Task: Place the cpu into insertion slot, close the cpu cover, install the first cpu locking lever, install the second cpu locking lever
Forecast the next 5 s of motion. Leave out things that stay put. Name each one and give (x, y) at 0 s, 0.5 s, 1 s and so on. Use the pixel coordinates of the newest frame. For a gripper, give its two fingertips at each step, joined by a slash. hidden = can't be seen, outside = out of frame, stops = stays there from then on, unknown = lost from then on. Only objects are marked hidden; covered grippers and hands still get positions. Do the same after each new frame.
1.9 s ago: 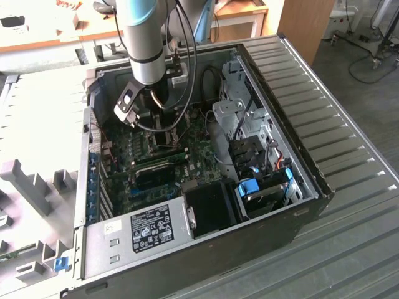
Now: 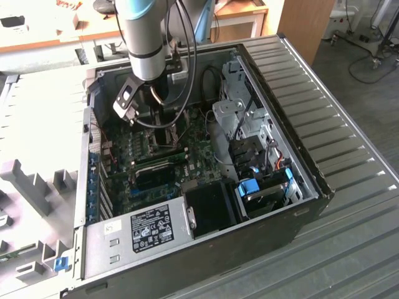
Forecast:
black robot gripper: (162, 146)/(160, 130) (162, 144)/(159, 127) (161, 141)/(158, 125) (161, 140)/(158, 123) (161, 140)/(158, 123) (161, 139)/(159, 124) (161, 137)/(159, 126) (161, 136)/(159, 127) (160, 134)/(159, 129) stops

